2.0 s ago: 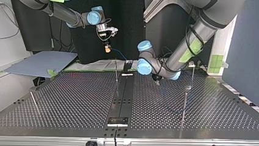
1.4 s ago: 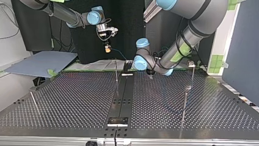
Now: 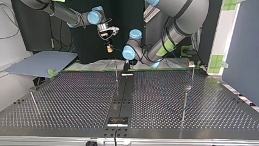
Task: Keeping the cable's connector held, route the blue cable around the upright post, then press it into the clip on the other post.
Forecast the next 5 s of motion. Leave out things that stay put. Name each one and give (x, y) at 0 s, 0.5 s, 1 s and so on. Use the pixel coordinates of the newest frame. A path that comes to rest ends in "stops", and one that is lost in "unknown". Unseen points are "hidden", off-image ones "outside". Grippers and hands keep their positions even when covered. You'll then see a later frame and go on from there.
blue cable: (163, 80) (163, 79) (163, 78) (163, 78) (163, 78) (163, 77) (161, 76) (159, 75) (157, 74) stops
robot's left gripper: (132, 65) (128, 59) (123, 56) (124, 57) (125, 59) (124, 59) (124, 62) (123, 64) (124, 67) (124, 67) (122, 63)
robot's right gripper: (110, 49) (110, 49) (110, 49) (110, 49) (109, 50) (105, 51) (100, 55) (98, 58) (96, 59) (95, 60) (93, 60)

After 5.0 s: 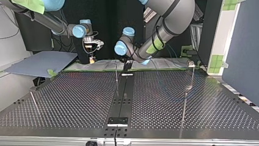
blue cable: (156, 73) (153, 73) (155, 73) (155, 72) (156, 71) (156, 72) (155, 72) (155, 72) (154, 73) (152, 72) (149, 69)
robot's left gripper: (122, 63) (119, 61) (122, 66) (119, 63) (118, 61) (120, 60) (122, 63) (123, 64) (122, 68) (123, 68) (124, 71)

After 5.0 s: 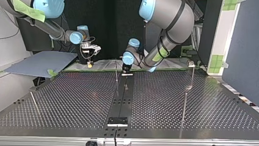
blue cable: (149, 69) (144, 67) (141, 65) (139, 63) (137, 61) (136, 59) (135, 57) stops
robot's left gripper: (124, 71) (126, 74) (126, 74) (122, 69) (123, 66) (121, 61) (121, 59) (118, 58) (118, 60) (117, 59) (120, 58)
robot's right gripper: (90, 64) (88, 67) (86, 70) stops

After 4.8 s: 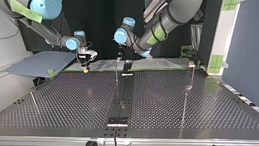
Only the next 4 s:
robot's left gripper: (118, 58) (125, 56) (131, 49) (137, 47) (142, 47) (147, 45) stops

